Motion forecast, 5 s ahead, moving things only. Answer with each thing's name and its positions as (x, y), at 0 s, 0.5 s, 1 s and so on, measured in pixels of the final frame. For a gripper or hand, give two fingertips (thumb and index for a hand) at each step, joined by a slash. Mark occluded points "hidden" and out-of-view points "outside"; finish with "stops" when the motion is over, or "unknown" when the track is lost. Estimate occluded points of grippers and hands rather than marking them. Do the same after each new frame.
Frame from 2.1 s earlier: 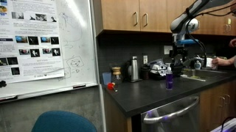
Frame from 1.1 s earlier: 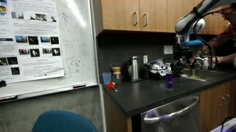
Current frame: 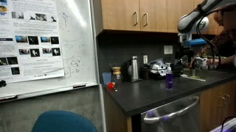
white mug: (202, 63) (202, 63) (202, 63) (202, 63) (202, 63) (202, 63) (203, 63) (204, 62) (213, 54) (222, 46) hidden
hand (patterned sleeve) on the left: (190, 65)/(188, 66) (190, 65)/(188, 66) (190, 65)/(188, 66) (190, 65)/(188, 66) (190, 65)/(188, 66) (190, 65)/(188, 66) (193, 61)/(190, 62) (197, 54)/(194, 55) (222, 44)/(219, 42) outside outside
hand (patterned sleeve) on the right: (208, 60)/(206, 62) (208, 60)/(206, 62) (208, 60)/(206, 62) (208, 60)/(206, 62) (208, 60)/(206, 62) (208, 60)/(206, 62) (209, 59)/(206, 62) (209, 59)/(207, 61) (219, 51)/(216, 54) (227, 43)/(224, 45) outside
gripper: (189, 63)/(180, 64) (189, 63)/(180, 64) (189, 63)/(180, 64) (189, 63)/(180, 64) (189, 63)/(180, 64) (189, 63)/(180, 64) (189, 63)/(180, 64) (189, 63)/(180, 64) (189, 63)/(180, 65) (186, 63)/(177, 64) (180, 59)/(172, 62)

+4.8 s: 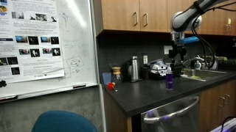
gripper: (182, 61)/(174, 63) (180, 60)/(172, 62) (178, 62)/(170, 64) (176, 62)/(169, 64) (175, 63)/(168, 66) (175, 65)/(167, 67) (175, 65)/(167, 67) (174, 66)/(167, 68) (172, 68)/(169, 69) stops

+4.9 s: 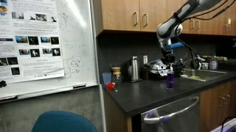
purple pump bottle: (170, 78) (169, 75) (169, 72) (168, 69) (179, 66) (188, 64) hidden hidden hidden hidden hidden
gripper: (172, 68)/(170, 69) (170, 64)/(168, 65) (171, 59)/(168, 60) (171, 59)/(168, 60) (175, 57)/(172, 58) (197, 56)/(193, 55) (231, 66)/(226, 64) outside/(234, 50) (218, 43)/(211, 43) stops

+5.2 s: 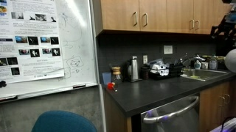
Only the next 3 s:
purple pump bottle: hidden hidden hidden hidden (177, 71) (162, 76) (162, 76)
hand (black sleeve): outside outside outside outside (180, 75)/(174, 72) (174, 80)/(166, 75) outside

